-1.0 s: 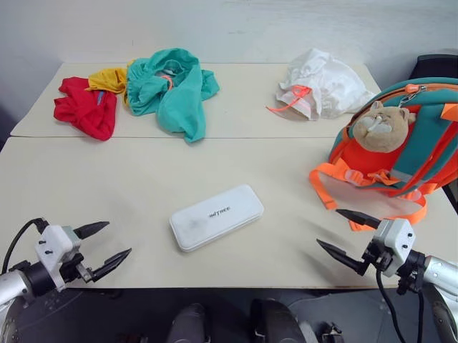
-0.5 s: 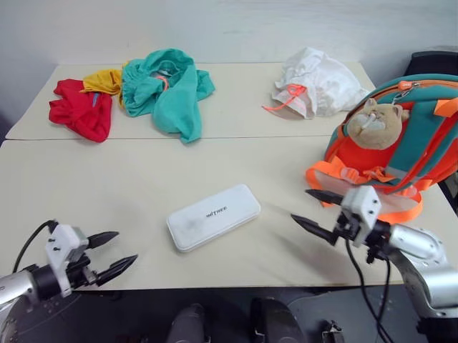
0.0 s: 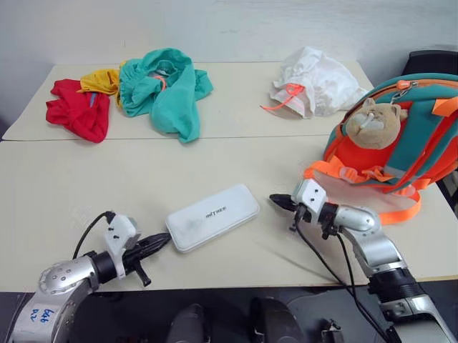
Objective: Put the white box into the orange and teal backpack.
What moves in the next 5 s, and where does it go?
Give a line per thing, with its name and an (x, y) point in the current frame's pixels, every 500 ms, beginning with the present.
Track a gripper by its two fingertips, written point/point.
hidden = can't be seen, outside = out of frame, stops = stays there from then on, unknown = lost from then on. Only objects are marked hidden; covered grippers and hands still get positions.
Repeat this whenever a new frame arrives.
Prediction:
white box: (214, 218) (214, 217) (218, 214) (218, 217) (220, 225) (220, 225) (217, 224) (215, 221) (206, 207) (196, 202) (181, 196)
beige plush keychain: (378, 127) (378, 127) (378, 127) (378, 127) (378, 127) (381, 128) (381, 128) (381, 128) (381, 128) (371, 124) (367, 124)
left gripper: (170, 234)/(171, 237) (170, 230)/(171, 234) (172, 223)/(173, 225) (173, 217)/(174, 220) (174, 212)/(175, 215) (162, 209)/(159, 211) (195, 218)/(183, 225) (199, 217)/(189, 223) (190, 209)/(184, 213) (180, 212)/(174, 205) (169, 207)/(163, 199)
right gripper: (270, 196)/(269, 198) (262, 213)/(261, 216) (264, 217)/(264, 220) (265, 202)/(264, 204) (267, 224)/(267, 227) (281, 230)/(280, 232) (266, 225)/(266, 227) (267, 227)/(266, 229) (318, 222)/(312, 233) (410, 185)/(400, 191) (387, 155)/(379, 158)

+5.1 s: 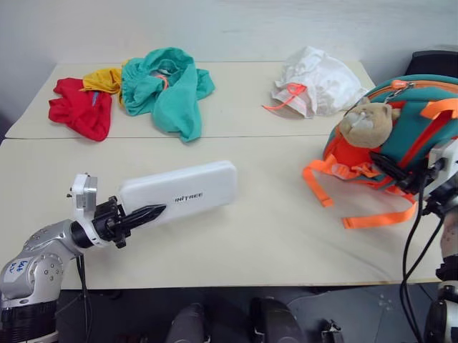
white box: (178, 194) (147, 160) (132, 164) (151, 154) (195, 175) (282, 154) (292, 161) (293, 161) (294, 158) hidden hidden
orange and teal backpack: (401, 134) (363, 143) (287, 164) (294, 166) (301, 167) (311, 169) (302, 168) (303, 166) (302, 163) (293, 162) (298, 164)
beige plush keychain: (367, 124) (297, 121) (223, 174) (234, 181) (244, 194) (250, 190) (245, 191) (248, 187) (248, 177) (203, 149) (213, 185)
left gripper: (167, 206)/(161, 198) (139, 171)/(134, 168) (125, 175)/(120, 171) (142, 171)/(137, 166) (178, 194)/(172, 180) (259, 171)/(259, 152) (235, 177)/(235, 146) (225, 206)/(231, 157) (237, 187)/(238, 160) (191, 152)/(193, 141) (207, 187)/(203, 179)
right gripper: (376, 150)/(369, 152) (290, 156)/(283, 159) (250, 212)/(245, 215) (266, 206)/(261, 209) (274, 204)/(269, 207) (279, 210)/(274, 213) (277, 205)/(272, 208) (279, 202)/(274, 204) (278, 197)/(273, 199) (273, 190)/(269, 194) (278, 194)/(274, 198)

